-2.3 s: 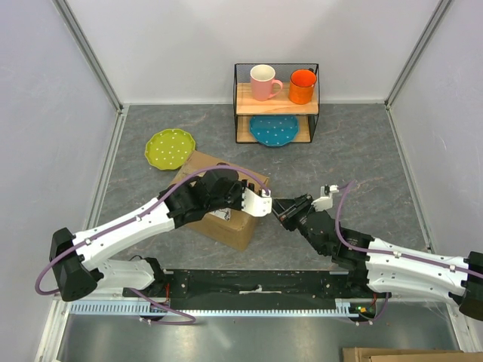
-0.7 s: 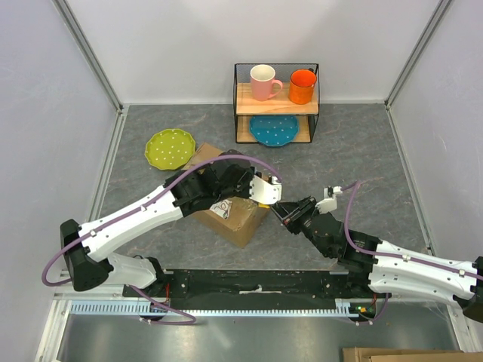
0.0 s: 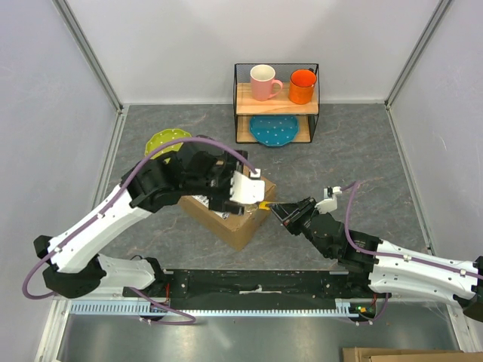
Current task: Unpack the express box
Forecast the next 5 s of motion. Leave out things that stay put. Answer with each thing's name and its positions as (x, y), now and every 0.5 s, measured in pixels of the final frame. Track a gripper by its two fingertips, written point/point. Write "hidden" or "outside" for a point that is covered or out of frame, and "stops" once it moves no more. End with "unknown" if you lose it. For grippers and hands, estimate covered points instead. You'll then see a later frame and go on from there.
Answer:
yellow utility knife: (275, 204) (275, 204) (274, 204) (272, 204) (270, 202) (270, 204) (272, 208) (273, 210) (275, 211) (283, 198) (293, 191)
robot's left gripper: (240, 164)/(239, 198) (239, 210)/(227, 236) (241, 198)/(231, 223) (241, 200)/(231, 223) (239, 199)/(229, 221) (237, 204)/(237, 204) (240, 199)/(240, 199) (232, 181)/(232, 187) (223, 200)/(222, 207) (228, 203)/(227, 211) (195, 192)/(198, 201)
robot's right gripper: (270, 206)/(271, 208) (270, 206)/(271, 208) (267, 205)/(269, 207) (266, 205)/(268, 207) (262, 204)/(263, 206) (262, 207)/(264, 209) (265, 210)/(267, 211) (266, 212)/(267, 213) (267, 213)/(269, 214) (279, 201)/(281, 202) (288, 191)/(291, 192)

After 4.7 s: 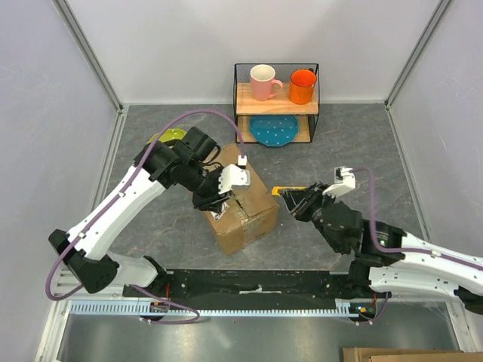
brown cardboard box: (230, 200) (230, 200) (230, 200) (230, 200) (230, 200) (230, 200) (229, 200) (224, 196) (217, 190) (210, 184) (210, 184)
yellow utility knife: (290, 189) (295, 192) (289, 195) (288, 197) (292, 198) (290, 199) (286, 200) (277, 206) (261, 217) (245, 229) (235, 229)
robot's left gripper: (221, 204)/(221, 211) (208, 190)/(210, 203) (238, 193)/(230, 214) (250, 188)/(250, 190) (248, 196)/(248, 196) (248, 199)/(248, 199) (252, 195)/(252, 196) (228, 180)/(228, 180) (225, 158)/(226, 162) (218, 162)/(220, 166) (221, 167)/(223, 171)
robot's right gripper: (282, 190)/(284, 191) (287, 192)/(290, 193) (281, 198)/(283, 198) (282, 198)/(285, 199) (284, 198)/(286, 199) (284, 200)/(287, 201) (277, 202)/(279, 203) (276, 201)/(279, 202) (256, 212)/(259, 212) (238, 229)/(240, 226) (228, 226)/(229, 223)

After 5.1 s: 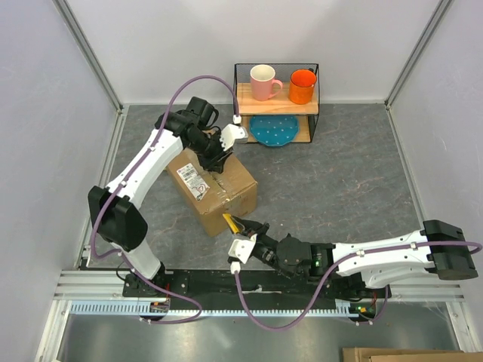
brown cardboard box: (210, 184) (217, 187) (217, 188) (218, 188) (218, 188) (218, 189) (230, 178) (230, 177) (230, 177) (231, 176) (237, 172)
yellow utility knife: (233, 225) (234, 219) (239, 219) (247, 204) (255, 189) (263, 175) (282, 176) (278, 188) (278, 189) (282, 186) (286, 183)
robot's left gripper: (221, 168)/(223, 172) (227, 170)/(228, 175) (228, 171)/(228, 175) (222, 163)/(220, 181) (224, 178)/(215, 196) (228, 177)/(218, 193) (253, 157)/(249, 175) (228, 160)/(226, 184) (236, 141)/(236, 166) (246, 148)/(244, 174) (251, 145)/(250, 172)
robot's right gripper: (229, 221)/(230, 217) (229, 215)/(230, 211) (235, 215)/(237, 211) (255, 186)/(258, 184) (253, 179)/(256, 178) (253, 177)/(255, 176) (273, 176)/(275, 175) (270, 190)/(273, 190) (269, 189)/(272, 189) (273, 188)/(276, 188) (278, 183)/(281, 184)

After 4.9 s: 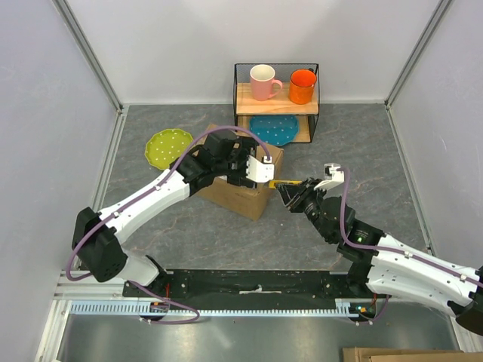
brown cardboard box: (237, 172) (237, 170) (237, 170) (237, 170) (238, 170) (236, 171) (233, 172) (230, 170) (229, 172) (221, 184) (200, 196)
yellow utility knife: (286, 183) (285, 179) (290, 183) (292, 168) (295, 152) (294, 142) (291, 135) (286, 134) (281, 147) (282, 169) (293, 163)
robot's left gripper: (251, 144)/(250, 171) (249, 145)/(249, 171) (249, 154)/(249, 172) (249, 153)/(248, 170) (243, 162)/(243, 181) (241, 172)/(239, 192) (237, 128)/(242, 149) (216, 123)/(224, 144) (198, 169)/(207, 190) (198, 162)/(209, 181) (192, 157)/(204, 176)
robot's right gripper: (278, 184)/(281, 184) (273, 180)/(275, 181) (282, 183)/(284, 184) (291, 194)/(293, 195) (293, 149)/(295, 150) (289, 139)/(292, 140) (291, 128)/(294, 129) (279, 133)/(282, 134) (273, 141)/(276, 141) (253, 203)/(256, 203) (287, 163)/(290, 163)

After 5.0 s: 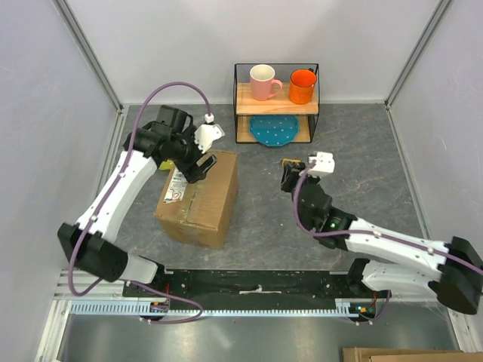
brown cardboard box: (198, 198) (206, 201) (216, 211) (218, 218) (219, 223) (216, 208) (215, 205) (216, 205) (217, 205) (211, 211) (208, 214)
yellow utility knife: (294, 162) (280, 145) (272, 143) (274, 168) (278, 190) (277, 210) (293, 205) (286, 177) (278, 149) (294, 159) (299, 179)
robot's left gripper: (192, 157)/(204, 177) (208, 167)/(215, 180) (233, 192)/(229, 209) (223, 167)/(223, 187) (223, 182)/(229, 205) (236, 173)/(236, 198) (239, 172)/(236, 199) (241, 177)/(237, 191) (239, 188)/(239, 188) (233, 199)/(233, 199) (232, 202)/(232, 202)
robot's right gripper: (286, 162)/(289, 162) (266, 146)/(269, 146) (264, 137)/(267, 137) (259, 175)/(262, 174) (269, 191)/(272, 191) (264, 217)/(267, 217) (289, 210)/(292, 210) (296, 173)/(299, 174) (272, 153)/(274, 153) (273, 170)/(275, 170) (289, 187)/(290, 186)

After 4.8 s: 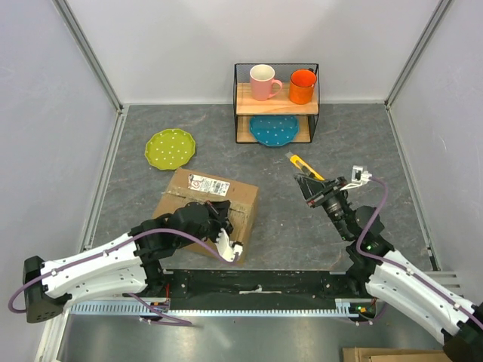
brown cardboard box: (206, 215) (208, 217) (205, 225) (204, 227) (204, 229) (203, 231) (202, 233) (202, 234) (202, 235) (199, 235) (195, 235)
yellow utility knife: (306, 167) (286, 189) (264, 211) (261, 220) (258, 227) (254, 226) (249, 228) (248, 231) (248, 233) (246, 235) (242, 235)
robot's left gripper: (230, 204)/(230, 204) (232, 206)/(232, 206) (229, 212)/(229, 212) (229, 215)/(229, 215) (228, 217)/(228, 217) (226, 221)/(226, 221) (224, 222)/(224, 222) (225, 224)/(225, 224) (224, 224)/(224, 224) (223, 226)/(223, 226) (221, 227)/(221, 227)
robot's right gripper: (295, 175)/(296, 174) (280, 199)/(282, 198) (266, 219)/(267, 216) (266, 228)/(267, 226) (261, 235)/(262, 232) (261, 233)/(262, 229) (253, 235)/(253, 231) (252, 238)/(252, 235) (252, 239)/(252, 236) (256, 243)/(256, 240) (251, 241)/(252, 238)

